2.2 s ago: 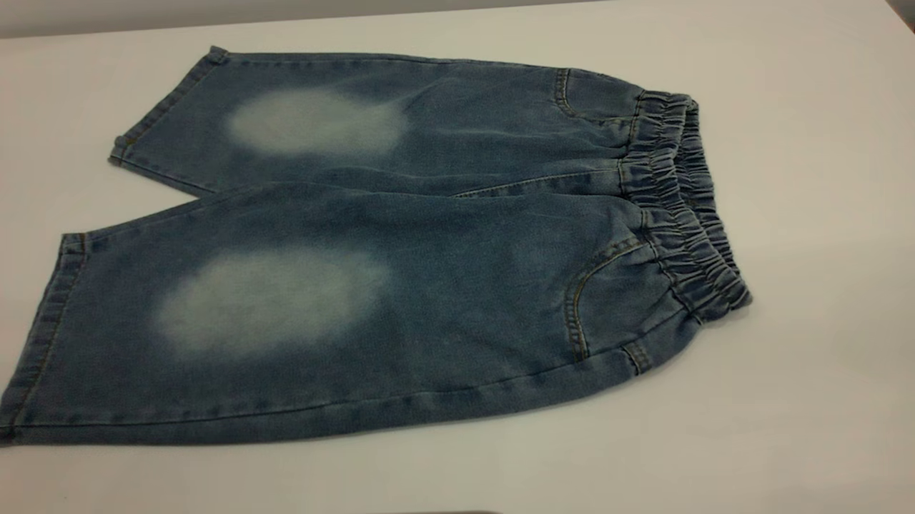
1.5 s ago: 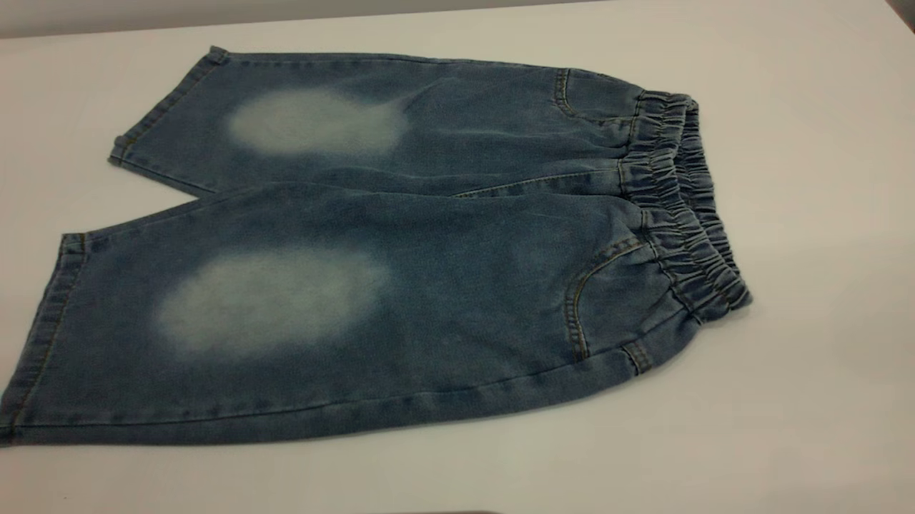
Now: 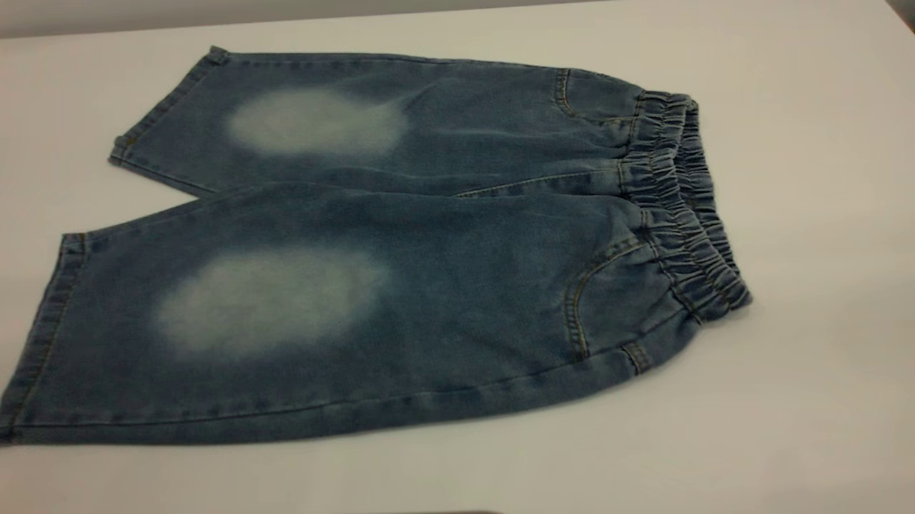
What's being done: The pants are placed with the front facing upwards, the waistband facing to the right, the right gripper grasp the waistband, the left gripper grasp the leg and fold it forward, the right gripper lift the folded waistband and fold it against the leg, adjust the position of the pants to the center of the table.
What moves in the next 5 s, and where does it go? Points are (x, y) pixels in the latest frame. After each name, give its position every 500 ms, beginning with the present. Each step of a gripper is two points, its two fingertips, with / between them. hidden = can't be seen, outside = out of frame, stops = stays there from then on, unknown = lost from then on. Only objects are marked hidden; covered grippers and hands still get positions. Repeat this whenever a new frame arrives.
robot's left gripper: outside outside outside (44, 118)/(92, 129) (109, 148)/(156, 161) (110, 147)/(156, 160) (106, 162)/(151, 176) (48, 235)/(86, 265) (39, 323)/(61, 362) (61, 371)/(78, 410) (67, 383)/(80, 411)
robot's right gripper: outside outside (848, 184)/outside (721, 261)/(773, 294) (668, 289)/(709, 322) (657, 273)/(696, 303) (649, 289)/(675, 310) (655, 292)/(659, 296) (648, 279)/(651, 282) stops

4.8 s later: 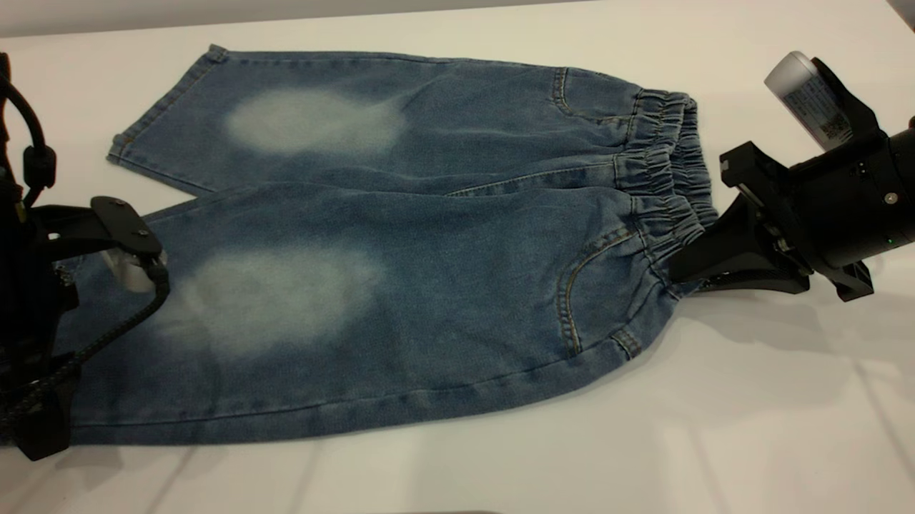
blue denim pants: (369, 244) (365, 237) (368, 219) (384, 202) (404, 188) (442, 181) (474, 182) (509, 175) (522, 172) stops
robot's left gripper: (65, 383)/(82, 422) (60, 381)/(61, 382) (12, 252)/(14, 254) outside outside (154, 12)/(155, 13) (287, 16)/(288, 17) (299, 40)/(301, 41) (298, 28)/(310, 34) (279, 3)/(313, 18) outside
robot's right gripper: (647, 278)/(650, 281) (642, 282)/(646, 285) (637, 264)/(640, 268) (709, 288)/(713, 292) (699, 186)/(703, 192) (687, 163)/(690, 171) (669, 150)/(672, 157) (735, 124)/(737, 131) (740, 126)/(743, 138) (749, 117)/(765, 169) (721, 121)/(745, 179)

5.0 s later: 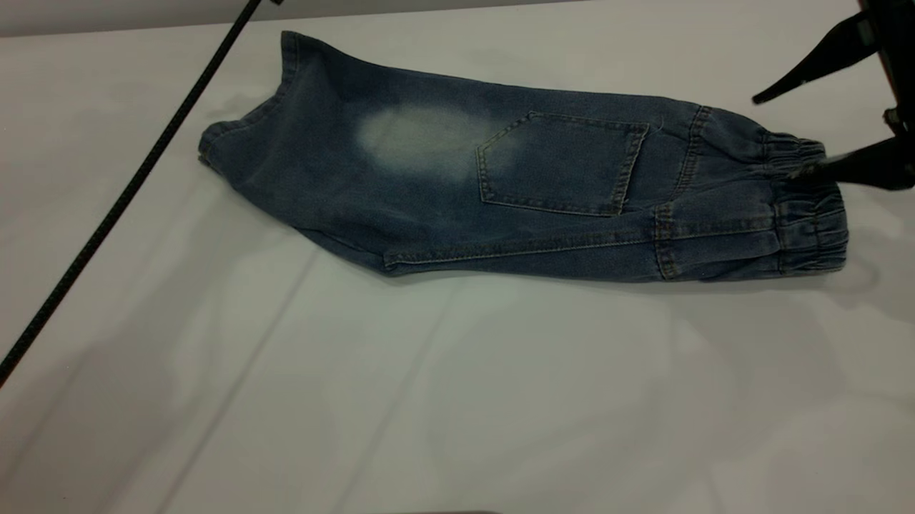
blue denim pants: (519, 170) (519, 170) (518, 169) (515, 168) (513, 168) (506, 163) (528, 160) (529, 160) (495, 164) (468, 160) (465, 149)
robot's left gripper: outside outside outside outside outside/(423, 13) (556, 163)/(586, 183) (617, 176)/(650, 198) (489, 77)/(518, 100) (437, 163)/(464, 185) (448, 83)/(474, 101) outside
robot's right gripper: (724, 117)/(747, 175) (721, 196)/(754, 255) (720, 209)/(759, 280) (713, 189)/(743, 260) (743, 224)/(752, 241) (699, 85)/(702, 93) outside outside outside outside outside

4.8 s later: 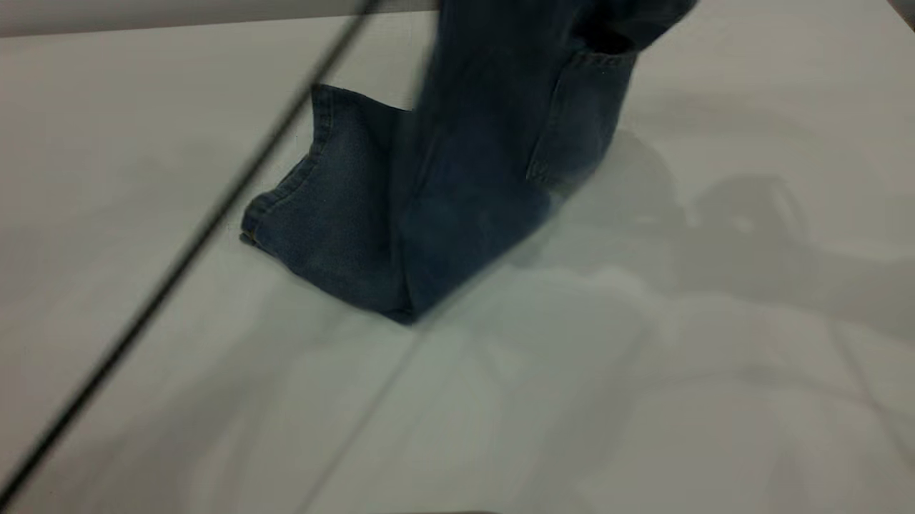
blue denim pants: (459, 150) (471, 148) (495, 154) (498, 167) (473, 183) (459, 205) (452, 218) (446, 219) (445, 216) (442, 207) (440, 207)
robot's right gripper: outside outside outside outside (449, 4)/(456, 8) (359, 83)/(374, 90) (225, 84)/(299, 104) (307, 241)/(362, 244) (334, 245)/(387, 242) (270, 81)/(326, 94) (304, 110)/(365, 127)

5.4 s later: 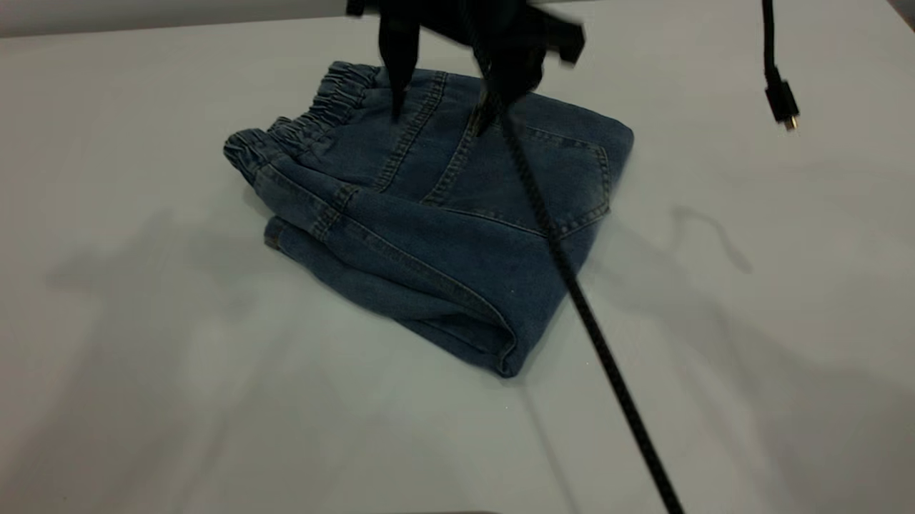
blue denim pants: (440, 207) (442, 207) (466, 215) (495, 226) stops
robot's right gripper: (395, 144)/(455, 153) (324, 231)/(371, 260) (342, 269)/(394, 285) (431, 319)/(484, 302) (361, 80)/(416, 61) outside outside outside outside stops

